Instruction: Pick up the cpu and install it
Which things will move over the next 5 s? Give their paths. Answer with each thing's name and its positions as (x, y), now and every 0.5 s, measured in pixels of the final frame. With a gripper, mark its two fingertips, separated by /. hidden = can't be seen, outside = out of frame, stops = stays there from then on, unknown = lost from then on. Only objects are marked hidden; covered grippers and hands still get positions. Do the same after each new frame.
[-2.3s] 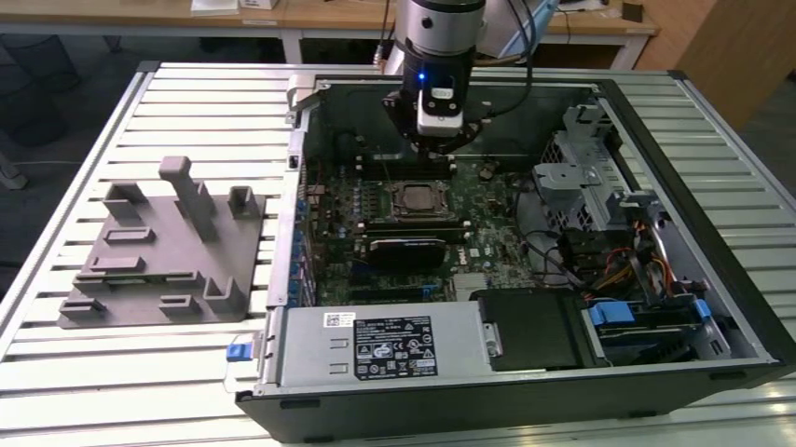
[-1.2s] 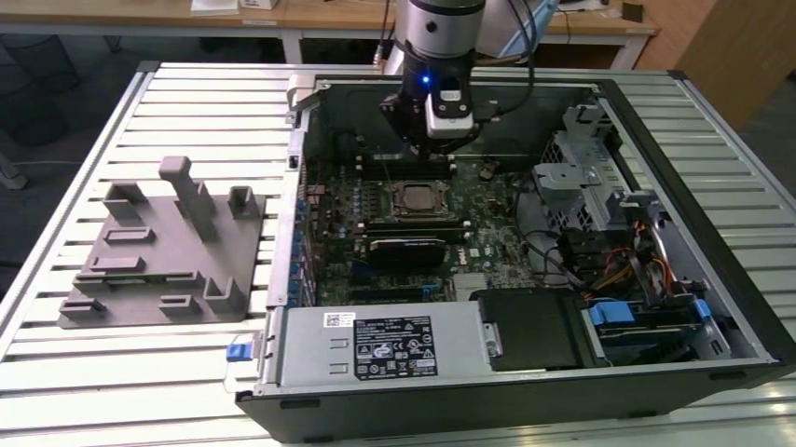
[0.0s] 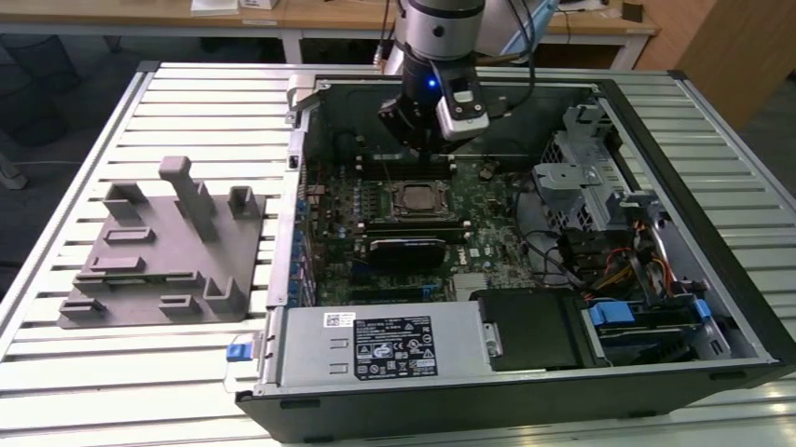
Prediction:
gripper: (423, 175)/(422, 175) (422, 175)/(422, 175) (419, 175)/(419, 175) (417, 175)/(417, 175) (415, 175)/(414, 175) (414, 175)/(413, 175) (411, 175)/(410, 175) (406, 176)/(405, 176) (401, 176)/(400, 176) (393, 176)/(392, 176) (386, 176)/(386, 176)

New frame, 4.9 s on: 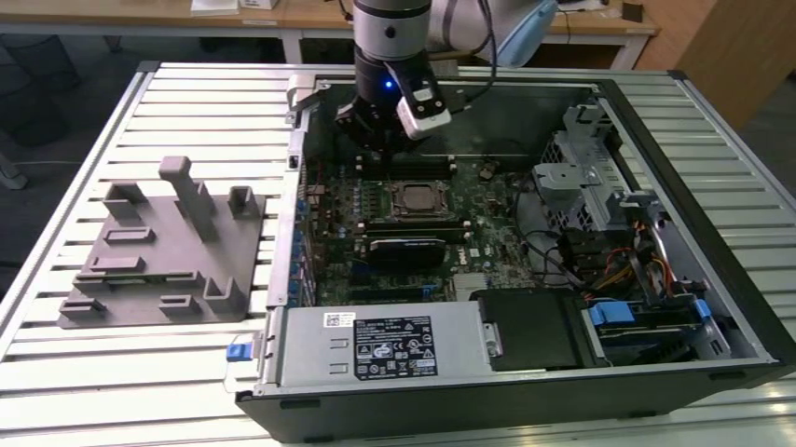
gripper: (388, 176)/(387, 176) (380, 175)/(379, 175) (375, 173)/(375, 173) (373, 167)/(373, 167) (372, 165)/(371, 165) (371, 165)/(371, 165) (372, 163)/(371, 163) (377, 163)/(377, 163) (380, 163)/(380, 163) (385, 163)/(385, 163) (391, 163)/(390, 163)

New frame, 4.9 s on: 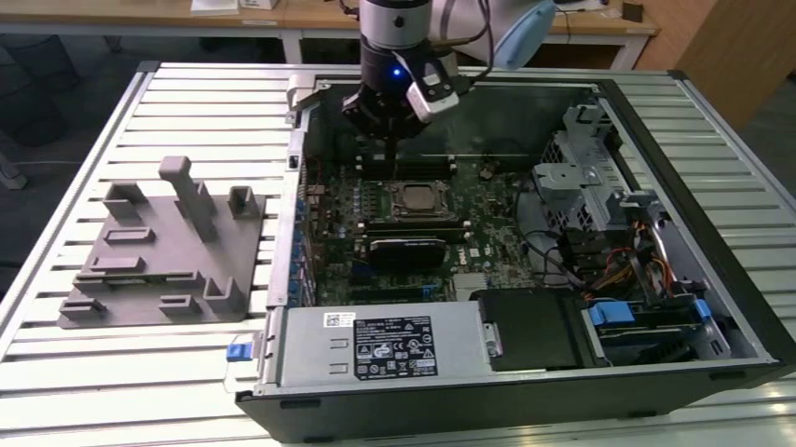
metal CPU socket lever: (396, 170) (413, 173) stops
gripper: (389, 163)/(389, 163) (395, 163)/(395, 163) (398, 162)/(398, 162) (399, 160)/(399, 160) (402, 161)/(401, 161) (404, 164)/(403, 164) stops

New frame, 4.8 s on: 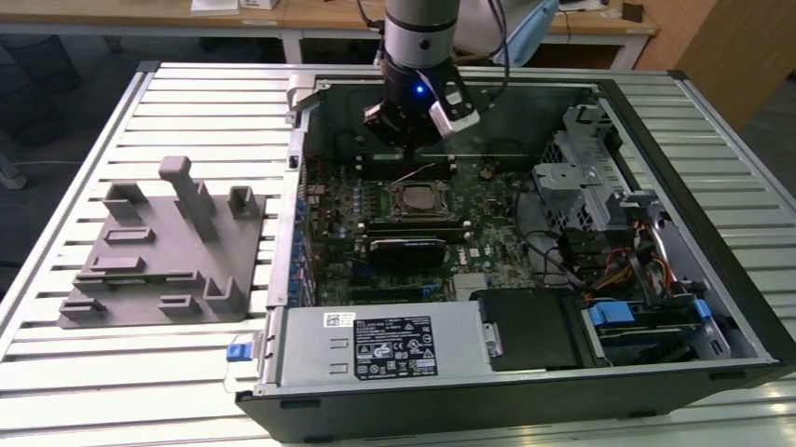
gripper: (407, 168)/(407, 168) (407, 168)/(407, 168) (411, 168)/(411, 168) (414, 169)/(414, 169) (415, 170)/(414, 170) (415, 171)/(415, 171) (418, 171)/(417, 171) (418, 171)/(418, 171) (421, 172)/(420, 172) stops

